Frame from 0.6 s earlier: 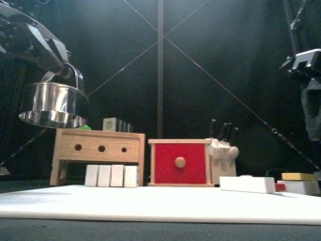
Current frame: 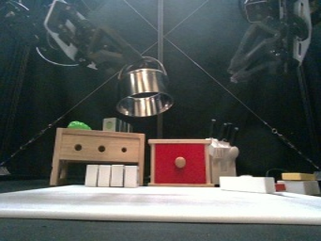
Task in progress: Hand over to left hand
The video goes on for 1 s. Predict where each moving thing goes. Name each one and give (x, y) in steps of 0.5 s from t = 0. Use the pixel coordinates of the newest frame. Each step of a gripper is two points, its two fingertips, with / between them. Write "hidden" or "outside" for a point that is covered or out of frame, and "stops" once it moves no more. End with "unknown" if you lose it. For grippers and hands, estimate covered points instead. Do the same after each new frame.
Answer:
shiny steel pot with handle: (144, 91) (179, 96) (187, 95)
robot's left gripper: (157, 69)/(154, 60) (180, 72)/(181, 64) (182, 71)/(183, 63)
robot's right gripper: (225, 54)/(228, 72) (200, 63)/(205, 76) (196, 68)/(199, 78)

